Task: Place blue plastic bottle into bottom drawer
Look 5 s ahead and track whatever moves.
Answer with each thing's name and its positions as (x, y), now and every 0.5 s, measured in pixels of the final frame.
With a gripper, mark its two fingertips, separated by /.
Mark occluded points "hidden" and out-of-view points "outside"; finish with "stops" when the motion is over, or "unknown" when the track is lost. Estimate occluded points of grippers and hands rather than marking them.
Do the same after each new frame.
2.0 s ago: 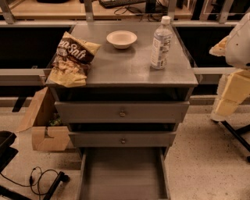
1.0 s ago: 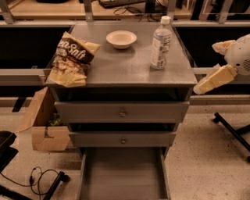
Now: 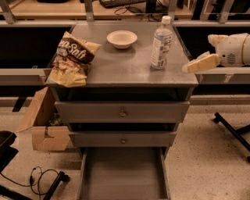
clear plastic bottle with white cap: (161, 45) (161, 45) (161, 45) (160, 45) (159, 45) (159, 45) (159, 47) (165, 44) (164, 72) (161, 114) (152, 146)
robot gripper with yellow fingers: (184, 69)/(209, 38) (168, 67)/(190, 38) (156, 63)/(175, 37) (149, 56)/(163, 37) (148, 52)/(159, 38) (149, 51)/(158, 39) (149, 52)/(159, 41) (152, 52)/(166, 38) (151, 79)/(166, 64) (147, 120)/(163, 105) (141, 150)/(155, 137)

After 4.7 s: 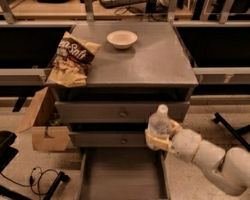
clear plastic bottle with white cap: (159, 129) (149, 150) (146, 155) (141, 158) (132, 164) (122, 167) (116, 164) stops
robot gripper with yellow fingers: (146, 134)/(162, 119) (139, 154)/(152, 141) (136, 158)/(148, 147) (132, 161)/(142, 150) (124, 169)/(132, 157) (115, 173)/(122, 159) (111, 169)/(116, 156) (109, 168)/(115, 157) (109, 168)/(114, 156) (109, 170)/(115, 156) (110, 175)/(117, 154)

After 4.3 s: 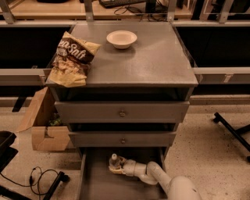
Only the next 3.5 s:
robot gripper with yellow fingers: (109, 168)/(114, 156) (110, 173)/(117, 154) (110, 178)/(119, 153) (116, 182)/(125, 152) (133, 184)/(141, 152) (154, 181)/(167, 150) (160, 173)/(178, 143) (159, 167)/(180, 136)

